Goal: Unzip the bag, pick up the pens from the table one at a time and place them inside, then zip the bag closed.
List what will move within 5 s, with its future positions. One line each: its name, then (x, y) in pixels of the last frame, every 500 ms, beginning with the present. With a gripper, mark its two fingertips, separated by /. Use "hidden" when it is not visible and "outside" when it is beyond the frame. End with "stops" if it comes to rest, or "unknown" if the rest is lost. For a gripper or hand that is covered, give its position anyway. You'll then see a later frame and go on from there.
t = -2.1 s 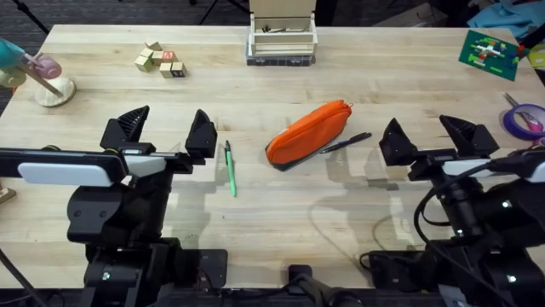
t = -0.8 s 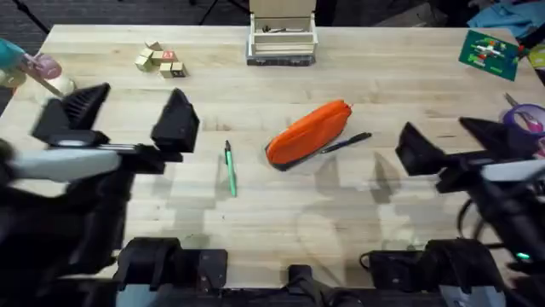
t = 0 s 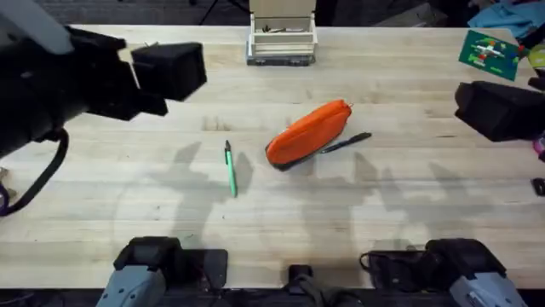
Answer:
robot's left gripper: (126, 39)/(192, 47) (174, 75)/(225, 99) (222, 90)/(260, 128) (265, 114)/(289, 156) (272, 128)/(293, 162) (277, 127)/(296, 157) (279, 128)/(298, 155) (288, 140)/(288, 140) stops
robot's right gripper: (466, 80)/(536, 76) (465, 80)/(534, 76) (465, 80)/(534, 75) (465, 79)/(535, 74) (465, 79)/(535, 74) (465, 79)/(535, 74) (465, 79)/(535, 74) (464, 79)/(532, 75) (432, 78)/(485, 72) (394, 65)/(435, 66) (394, 60)/(421, 66)

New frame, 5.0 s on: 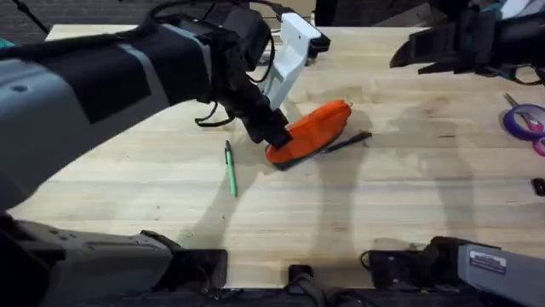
robot's right gripper: (394, 60)/(421, 66) (391, 76)/(409, 80) (382, 92)/(396, 94) (382, 91)/(395, 93) (382, 90)/(396, 91) (370, 81)/(385, 77) (367, 81)/(382, 75) (349, 95)/(362, 91) (336, 104)/(348, 99) (337, 105)/(344, 102) (340, 106)/(343, 105)

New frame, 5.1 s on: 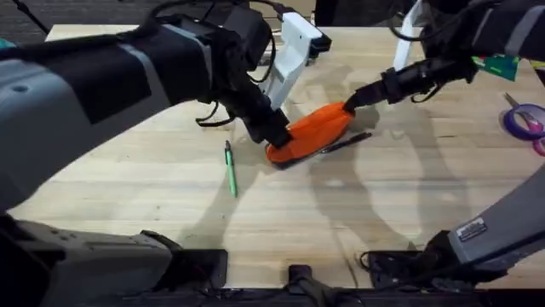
robot's right gripper: (344, 105)/(345, 105) (356, 102)/(356, 102) (366, 77)/(366, 77) (370, 79)/(381, 72) (372, 83)/(383, 77) (384, 77)/(395, 70) (393, 81)/(409, 66) (387, 93)/(403, 77) (384, 88)/(404, 82) (386, 84)/(409, 83) (387, 89)/(411, 85)

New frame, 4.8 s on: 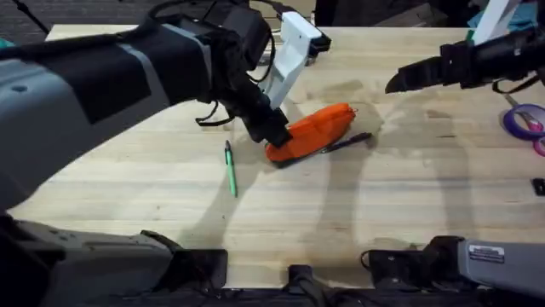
robot's right gripper: (387, 86)/(412, 84) (377, 97)/(398, 95) (366, 99)/(380, 99) (359, 99)/(372, 98) (348, 107)/(361, 104) (343, 108)/(353, 106) (346, 107)/(347, 107) (348, 108)/(348, 108) (353, 98)/(353, 98) (324, 105)/(324, 105) (285, 117)/(285, 117)

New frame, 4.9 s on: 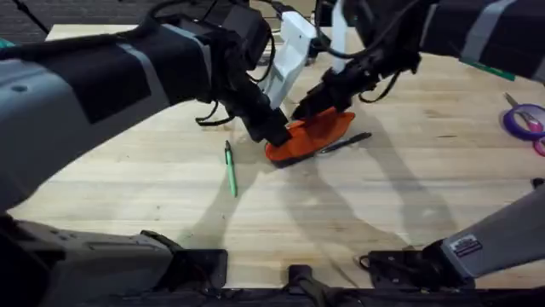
robot's left gripper: (287, 137)/(287, 137) (284, 137)/(284, 137) (283, 138)/(283, 138) (285, 137)/(285, 137) (279, 123)/(294, 146) (278, 119)/(296, 148) (272, 106)/(293, 140) (250, 99)/(275, 134) (242, 95)/(269, 138) (239, 92)/(267, 138) (239, 92)/(267, 138)
robot's right gripper: (291, 115)/(291, 115) (272, 120)/(272, 120) (271, 122)/(277, 115) (297, 117)/(308, 98) (332, 102)/(346, 73) (350, 101)/(364, 60) (353, 99)/(366, 54) (343, 95)/(340, 36) (339, 111)/(330, 60) (341, 105)/(337, 88) (333, 108)/(333, 107)

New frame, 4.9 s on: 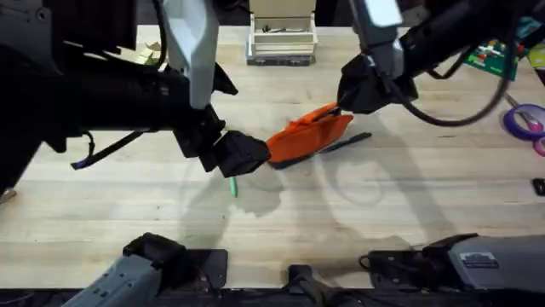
robot's right gripper: (336, 105)/(336, 105) (326, 116)/(326, 116) (322, 114)/(321, 114) (318, 121)/(318, 121) (316, 130)/(313, 122) (319, 143)/(307, 112) (322, 143)/(309, 110) (340, 131)/(329, 89) (364, 119)/(363, 64) (376, 142)/(380, 92) (382, 147)/(388, 102)

